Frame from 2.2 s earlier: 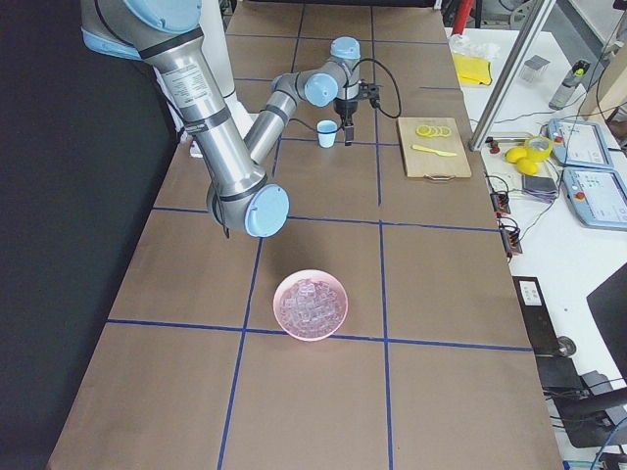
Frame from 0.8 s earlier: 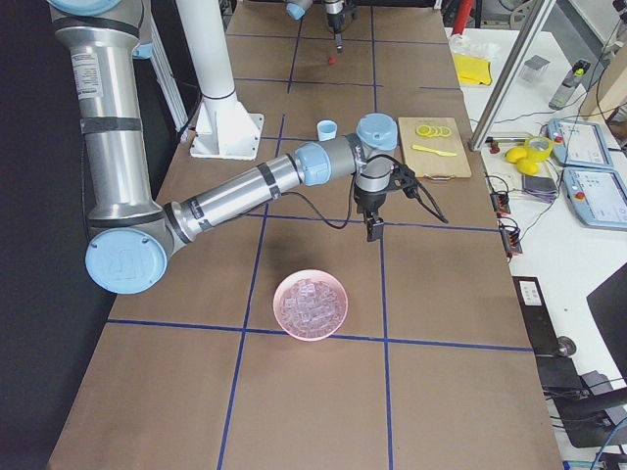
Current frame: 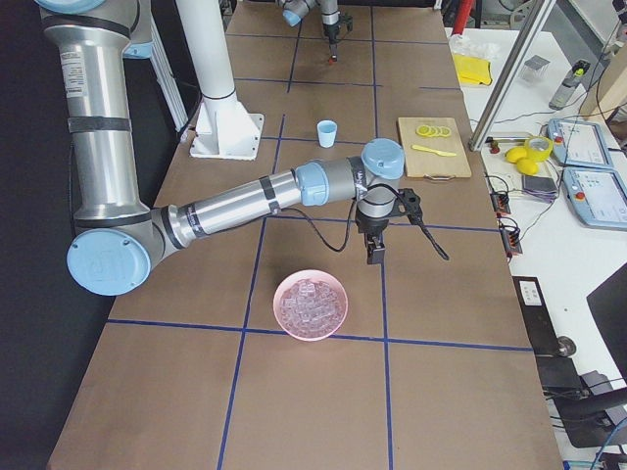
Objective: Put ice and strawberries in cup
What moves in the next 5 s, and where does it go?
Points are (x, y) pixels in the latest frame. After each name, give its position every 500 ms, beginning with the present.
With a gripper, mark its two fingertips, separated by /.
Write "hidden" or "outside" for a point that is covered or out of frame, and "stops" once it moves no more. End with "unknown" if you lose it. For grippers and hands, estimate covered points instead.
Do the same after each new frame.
red strawberry: (331, 60) (331, 60) (331, 60) (332, 58) (334, 54) (336, 58) (334, 77) (333, 96) (331, 112) (328, 121) (326, 126)
left gripper: (334, 61)/(334, 57) (333, 61)/(333, 58) (332, 62)/(332, 58) (332, 60)/(332, 57) (334, 56)/(334, 53) (336, 60)/(336, 57) (334, 79)/(334, 76) (333, 98)/(333, 95) (331, 115)/(331, 111) (329, 123)/(329, 118) (329, 126)/(329, 121)
right gripper: (371, 264)/(380, 261) (371, 265)/(380, 262) (371, 265)/(380, 262) (371, 266)/(380, 263) (371, 267)/(379, 264) (370, 269)/(379, 266) (368, 275)/(377, 272) (367, 281)/(376, 279) (365, 285)/(375, 283) stops

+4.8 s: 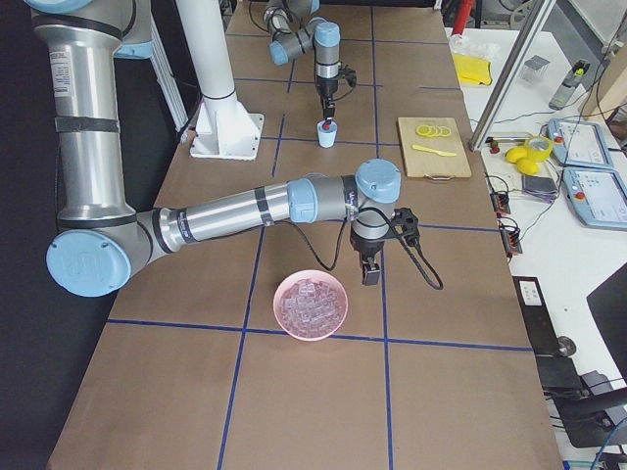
left gripper: (327, 128)/(327, 123) (333, 122)/(333, 117) (344, 100)/(344, 95) (354, 75)/(354, 70) (365, 45)/(365, 42) outside outside outside outside outside outside
right gripper: (365, 285)/(375, 283) (365, 287)/(374, 285) (358, 310)/(368, 309) (351, 337)/(361, 337) (352, 335)/(362, 335) (350, 336)/(360, 336) (347, 340)/(357, 340) stops

